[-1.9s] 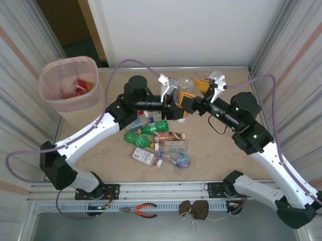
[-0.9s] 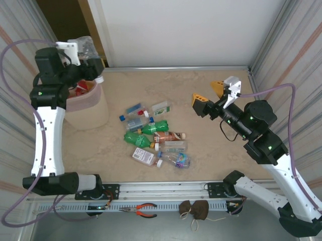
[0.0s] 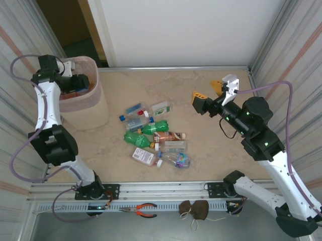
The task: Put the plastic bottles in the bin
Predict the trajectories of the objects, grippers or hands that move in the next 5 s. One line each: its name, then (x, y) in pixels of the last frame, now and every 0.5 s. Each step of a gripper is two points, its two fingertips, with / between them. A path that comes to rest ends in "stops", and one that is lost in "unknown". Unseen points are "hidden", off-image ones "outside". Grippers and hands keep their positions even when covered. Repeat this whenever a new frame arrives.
clear bottle with blue label and white cap: (78, 86) (87, 89) (89, 90) (84, 91) stops
cream bin with pink liner: (75, 92) (80, 91) (86, 91) stops
robot's left gripper: (79, 86)/(88, 83) (96, 88)/(104, 86) (95, 90)/(104, 88) (82, 96)/(94, 93) (80, 95)/(94, 92) (81, 77)/(95, 76) (116, 67)/(129, 73) (155, 83)/(163, 93) (158, 98)/(165, 107) (159, 104)/(164, 111) (160, 105)/(163, 109)
robot's right gripper: (195, 92)/(211, 83) (194, 93)/(210, 84) (196, 93)/(212, 84) (195, 93)/(211, 84) (192, 96)/(208, 88) (191, 98)/(206, 91) (193, 98)/(208, 91) (198, 99)/(213, 93) stops

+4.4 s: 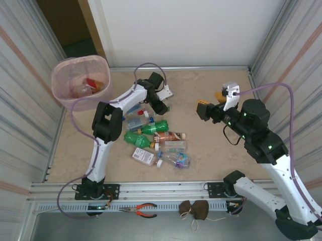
clear bottle with green and white label: (158, 109) (158, 109) (161, 100) (162, 72) (135, 73) (108, 73) (94, 78) (98, 84) (98, 86) (97, 87) (96, 87)
robot's left gripper: (158, 104)/(164, 112) (160, 105)/(163, 109) (163, 96)/(166, 101) (160, 68)/(165, 73) (117, 46)/(124, 50) (77, 60)/(83, 59) (92, 79)/(96, 76) (96, 86)/(100, 81) (93, 87)/(101, 80) (90, 79)/(98, 72) (89, 77)/(99, 75)
robot's right gripper: (199, 100)/(215, 94) (199, 100)/(215, 94) (200, 100)/(216, 94) (201, 100)/(217, 94) (199, 100)/(215, 93) (196, 99)/(212, 92) (197, 99)/(212, 92) (197, 99)/(213, 92) (198, 99)/(213, 92) (195, 102)/(211, 95) (183, 116)/(196, 109)

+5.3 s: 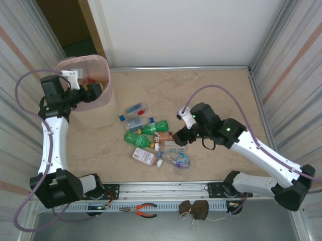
square pinkish bottle with grape label: (146, 157) (146, 157) (146, 157) (146, 158) (145, 155) (145, 148) (155, 119) (175, 84) stops
robot's left gripper: (92, 86)/(102, 86) (89, 88)/(100, 89) (87, 87)/(98, 88) (88, 87)/(98, 88) (88, 87)/(98, 88) (85, 80)/(95, 81) (100, 70)/(109, 75) (130, 68)/(135, 79) (164, 72)/(161, 92) (171, 75)/(166, 96) (171, 74)/(167, 95)
robot's right gripper: (174, 136)/(185, 126) (153, 158)/(161, 146) (145, 163)/(153, 150) (146, 166)/(153, 153) (147, 165)/(153, 154) (143, 157)/(150, 147) (153, 126)/(162, 118) (173, 92)/(181, 85) (173, 96)/(177, 85) (173, 99)/(176, 86) (172, 100)/(175, 86)

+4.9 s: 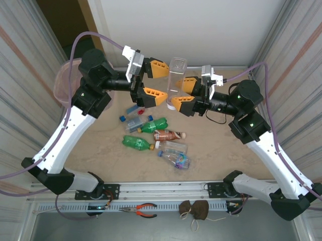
square pinkish bottle with grape label: (176, 83) (173, 85) (172, 85) (126, 66) (94, 60) (85, 72) (89, 79) (93, 81) stops
robot's left gripper: (171, 74)/(167, 96) (172, 79)/(168, 96) (171, 80)/(168, 94) (131, 57)/(137, 64) (82, 63)/(90, 57) (79, 79)/(81, 68) (84, 89)/(83, 74) (80, 84)/(80, 69) (84, 68)/(84, 60) (90, 80)/(91, 74) (91, 75)/(92, 69)
robot's right gripper: (173, 98)/(176, 85) (171, 102)/(173, 88) (170, 102)/(174, 86) (179, 103)/(187, 84) (178, 102)/(186, 84) (179, 102)/(187, 84) (182, 102)/(191, 85) stops

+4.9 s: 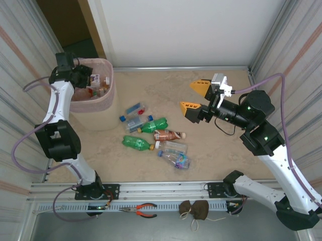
green soda bottle with yellow cap: (137, 143) (137, 143) (137, 143) (137, 143) (137, 144) (136, 145) (136, 145) (135, 145) (132, 130) (142, 106) (144, 105)
robot's left gripper: (91, 78)/(92, 72) (87, 65)/(89, 59) (90, 70)/(95, 65) (94, 78)/(99, 74) (93, 78)/(99, 75) (93, 79)/(99, 75) (93, 78)/(99, 75) (93, 79)/(98, 75) (94, 75)/(99, 72) (110, 79)/(118, 81) (137, 93)/(146, 101)
robot's right gripper: (182, 102)/(191, 85) (174, 105)/(184, 94) (163, 121)/(173, 113) (145, 144)/(152, 134) (145, 152)/(150, 142) (143, 156)/(148, 147) (145, 156)/(148, 148) (147, 154)/(149, 149) (144, 142)/(147, 137) (148, 123)/(152, 118) (149, 121)/(152, 115)

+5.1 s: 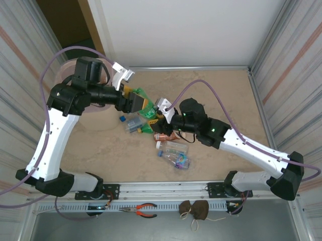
green soda bottle with yellow cap: (145, 105) (145, 105) (128, 89) (82, 69) (71, 91) (78, 95) (85, 97) (87, 99) hidden hidden hidden
robot's left gripper: (138, 95)/(147, 103) (139, 97)/(146, 104) (121, 82)/(131, 89) (72, 65)/(86, 66) (63, 84)/(76, 84) (73, 95)/(85, 95) (83, 91)/(98, 90) (85, 83)/(100, 82) (95, 81)/(107, 79) (98, 76)/(109, 75) (99, 77)/(109, 76)
robot's right gripper: (149, 121)/(152, 116) (149, 122)/(152, 116) (152, 121)/(161, 107) (159, 116)/(170, 103) (161, 116)/(171, 103) (161, 118)/(172, 105) (162, 118)/(173, 105) (164, 120)/(175, 108) (169, 127)/(180, 117) (165, 149)/(172, 141) (155, 159)/(160, 150)

